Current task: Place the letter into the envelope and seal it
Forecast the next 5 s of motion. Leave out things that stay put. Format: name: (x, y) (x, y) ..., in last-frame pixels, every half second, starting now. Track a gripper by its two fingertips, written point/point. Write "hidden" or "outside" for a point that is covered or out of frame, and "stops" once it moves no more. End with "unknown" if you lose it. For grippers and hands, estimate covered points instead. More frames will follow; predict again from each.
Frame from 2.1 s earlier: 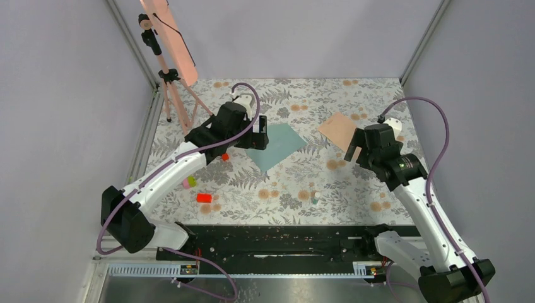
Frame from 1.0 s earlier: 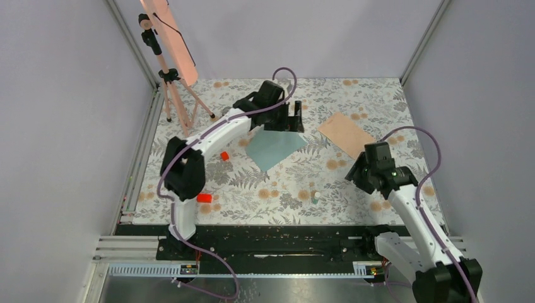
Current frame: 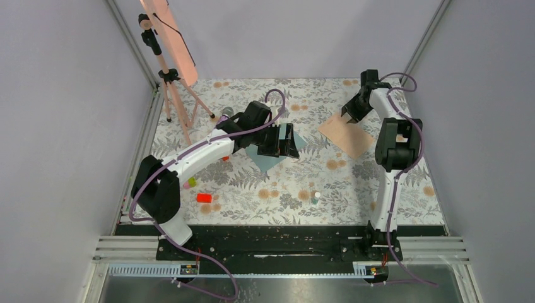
tan paper letter: (347, 136) (347, 136) (347, 136) (347, 136) (347, 136) (347, 136) (347, 136) (346, 137) (338, 144) (336, 150) (334, 155)
robot's left gripper: (279, 155)/(298, 156) (279, 158)/(299, 158) (281, 157)/(300, 157) (282, 158)/(302, 158) (288, 157)/(308, 158) (301, 135)/(320, 136) (329, 122)/(344, 116) (332, 127)/(343, 117) (319, 146)/(332, 137) (316, 149)/(331, 142) (326, 142)/(340, 134)
robot's right gripper: (342, 116)/(347, 122) (340, 134)/(344, 137) (342, 143)/(347, 147) (342, 136)/(350, 143) (342, 136)/(352, 143) (347, 127)/(357, 135) (358, 138)/(368, 149) (356, 141)/(366, 153) (356, 145)/(365, 157) (357, 146)/(365, 158) (351, 153)/(358, 167)

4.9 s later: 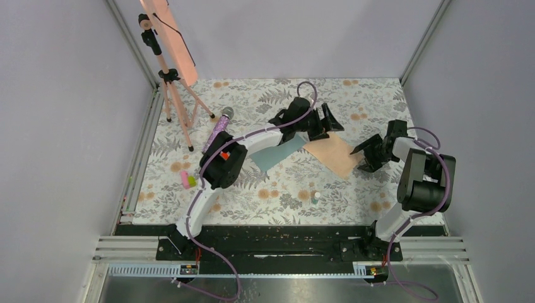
tan paper letter: (334, 155) (334, 155) (332, 151) (322, 150) (329, 154) (330, 153) (327, 158) (322, 164) stops
robot's left gripper: (329, 136)/(343, 128) (322, 149)/(337, 141) (322, 149)/(336, 141) (322, 150)/(336, 142) (319, 150)/(333, 142) (314, 154)/(328, 144) (308, 143)/(321, 133) (307, 149)/(319, 140) (308, 157)/(320, 147) (309, 157)/(320, 147) (302, 157)/(313, 146)
robot's right gripper: (351, 154)/(359, 167) (347, 150)/(353, 164) (344, 140)/(347, 153) (337, 129)/(340, 142) (341, 150)/(344, 156) (347, 157)/(347, 157) (352, 149)/(352, 149) (342, 155)/(342, 155) (337, 154)/(337, 154) (319, 153)/(327, 157) (316, 156)/(325, 162)

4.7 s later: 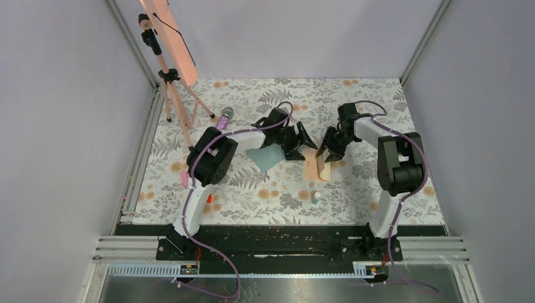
robot's left gripper: (305, 158)/(316, 148) (304, 151)/(315, 139) (304, 151)/(315, 139) (318, 152)/(329, 142) (311, 160)/(323, 151) (303, 164)/(315, 157) stops
robot's right gripper: (317, 156)/(325, 161) (314, 155)/(325, 162) (314, 149)/(325, 157) (328, 155)/(328, 155) (329, 161)/(329, 161) (324, 175)/(324, 175) (321, 172)/(321, 172) (323, 172)/(323, 172) (318, 164)/(318, 164) (316, 161)/(316, 161) (315, 158)/(315, 158)

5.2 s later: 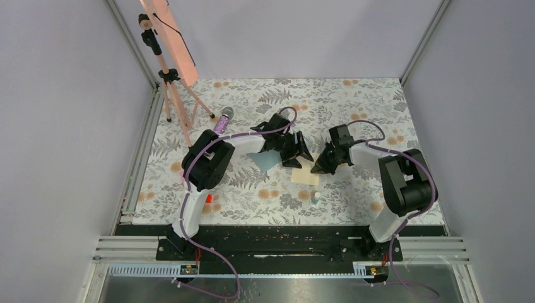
robot's right gripper: (312, 171)/(312, 171) (310, 164)/(310, 164) (314, 158)/(317, 160) (320, 164)/(320, 164) (312, 148)/(312, 148) (314, 168)/(314, 168) (317, 175)/(321, 179) (313, 166)/(320, 174) (308, 162)/(313, 171) (307, 162)/(311, 171) (307, 150)/(310, 158)

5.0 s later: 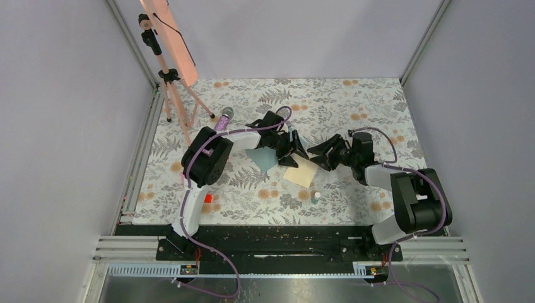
robot's right gripper: (307, 150)/(310, 158) (313, 166)/(318, 176) (307, 161)/(311, 170) (306, 160)/(308, 169) (312, 166)/(318, 177) (302, 166)/(306, 178) (304, 158)/(307, 170) (317, 152)/(320, 163) (316, 153)/(320, 164) (312, 160)/(320, 169) (302, 160)/(308, 170)

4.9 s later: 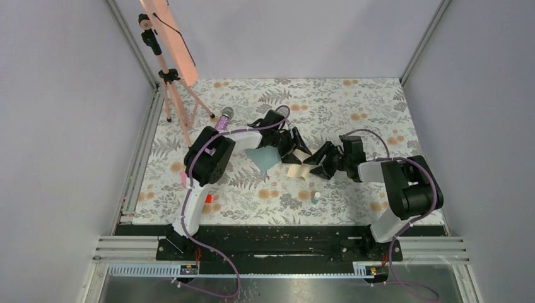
robot's left gripper: (301, 163)/(311, 154) (301, 163)/(311, 155) (301, 163)/(311, 155) (301, 163)/(311, 155) (302, 163)/(309, 156) (297, 147)/(306, 140) (284, 166)/(295, 159) (295, 165)/(305, 158) (302, 160)/(310, 151) (295, 157)/(304, 149) (279, 177)/(292, 167)
robot's right gripper: (304, 161)/(310, 170) (301, 152)/(302, 162) (302, 151)/(303, 160) (301, 150)/(303, 159) (308, 151)/(311, 160) (317, 152)/(324, 161) (315, 161)/(322, 170) (310, 160)/(317, 169) (310, 160)/(317, 169) (313, 159)/(320, 167) (311, 148)/(321, 155)

